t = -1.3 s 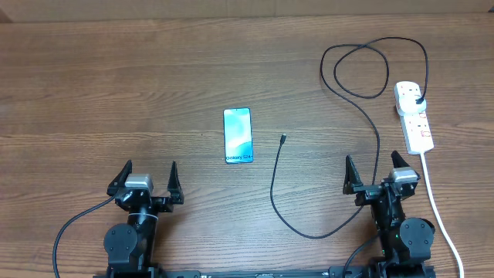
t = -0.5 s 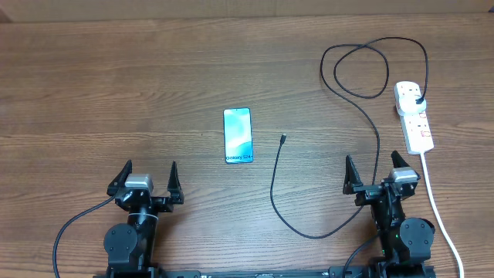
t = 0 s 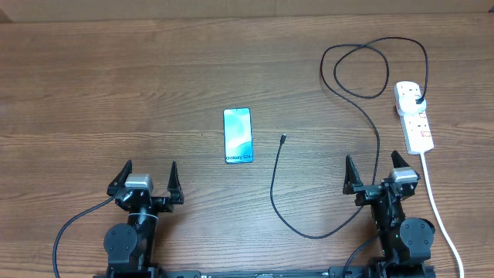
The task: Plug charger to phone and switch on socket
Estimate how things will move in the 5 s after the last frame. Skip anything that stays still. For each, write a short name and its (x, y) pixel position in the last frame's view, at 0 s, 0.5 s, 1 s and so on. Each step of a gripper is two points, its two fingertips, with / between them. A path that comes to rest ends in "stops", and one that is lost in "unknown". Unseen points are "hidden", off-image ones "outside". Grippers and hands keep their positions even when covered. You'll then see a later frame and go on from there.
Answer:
robot's left gripper: (131, 163)/(173, 163) (156, 163)/(190, 167) (166, 154)/(186, 172) (138, 139)/(177, 134) (174, 131)/(214, 124) (182, 120)/(225, 113) (213, 126)/(251, 121) (221, 120)/(256, 118) (222, 122)/(257, 120) stops

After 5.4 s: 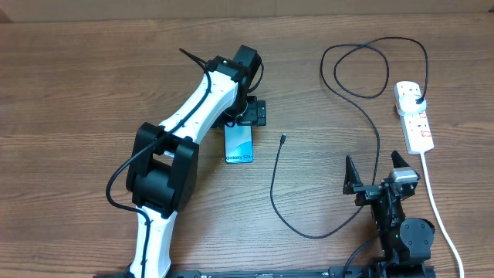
robot's left gripper: (223, 126)/(257, 124) (222, 123)/(256, 121) (222, 124)/(256, 122) (221, 128)/(255, 126) (220, 135)/(253, 129) (221, 136)/(254, 131) (220, 137)/(253, 133) (222, 137)/(256, 134) (222, 137)/(256, 136) stops

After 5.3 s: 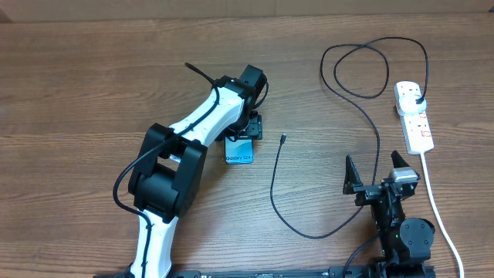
blue-screen smartphone: (239, 136) (238, 144) (238, 149) (246, 144) (245, 131) (244, 118) (243, 110) stops
robot's left gripper: (226, 138)/(252, 137) (227, 149)/(253, 146) (223, 156)/(248, 147) (247, 148)/(263, 128) (254, 124)/(258, 97) (243, 120)/(245, 91) stops
robot's right gripper: (350, 157)/(392, 152) (350, 157)/(392, 152) (350, 157)/(392, 152) (350, 157)/(392, 152) (350, 157)/(392, 152) (350, 157)/(392, 152) (350, 157)/(392, 152) (350, 157)/(392, 152) (320, 177)/(344, 160) (340, 179)/(369, 156) (320, 148)/(348, 142)

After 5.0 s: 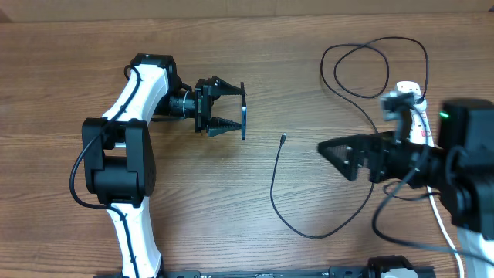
blue-screen smartphone: (243, 111) (243, 111) (243, 111) (243, 111) (243, 110) (243, 110) (243, 110) (242, 110) (236, 106) (241, 103) (264, 109)
robot's right gripper: (320, 148)/(348, 142) (270, 155)/(312, 148) (235, 131)/(272, 125) (237, 119)/(267, 116) (236, 118)/(260, 116) (240, 118)/(256, 116) (240, 120)/(249, 119) (244, 119)/(247, 119) (246, 118)/(246, 118) (240, 107)/(240, 107) (265, 106)/(265, 106)

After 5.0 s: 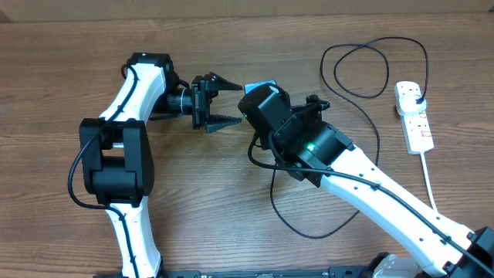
blue-screen smartphone: (264, 109) (259, 110) (253, 114) (249, 114) (245, 114) (244, 114) (243, 112) (243, 110) (227, 107) (193, 101) (181, 99)
robot's left gripper: (241, 118)/(242, 87) (241, 116)/(242, 85) (242, 117)/(244, 87) (242, 118)/(246, 89) (242, 117)/(246, 92) (243, 110)/(245, 98) (243, 106)/(244, 101) (243, 105)/(243, 104) (232, 111)/(233, 110) (185, 95)/(186, 94) (180, 98)/(181, 97)
robot's right gripper: (265, 106)/(265, 106) (261, 107)/(261, 107) (256, 111)/(256, 111) (255, 110)/(255, 110) (247, 112)/(247, 112) (245, 113)/(245, 113) (245, 111)/(245, 112) (241, 96)/(252, 125) (298, 100)/(319, 114) (277, 140)/(301, 146) (279, 139)/(295, 142)

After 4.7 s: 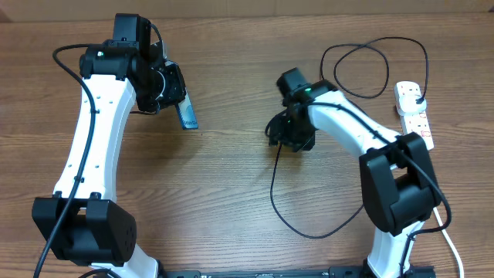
blue-screen smartphone: (181, 99) (181, 99) (180, 98) (189, 90) (200, 78) (212, 66) (219, 48) (194, 77) (173, 87) stops
robot's left gripper: (182, 98)/(182, 97) (180, 97)/(181, 97) (180, 97)/(181, 97) (180, 97)/(181, 97) (180, 97)/(181, 97) (214, 57)/(215, 57) (220, 49)/(220, 49) (188, 83)/(189, 83) (173, 90)/(174, 90) stops
robot's right gripper: (274, 143)/(294, 146) (277, 141)/(293, 144) (282, 145)/(283, 146) (281, 146)/(285, 147) (282, 146)/(282, 146) (262, 129)/(262, 129) (247, 126)/(247, 126) (249, 124)/(276, 123) (239, 103)/(271, 103) (243, 109)/(260, 110) (247, 118)/(261, 120)

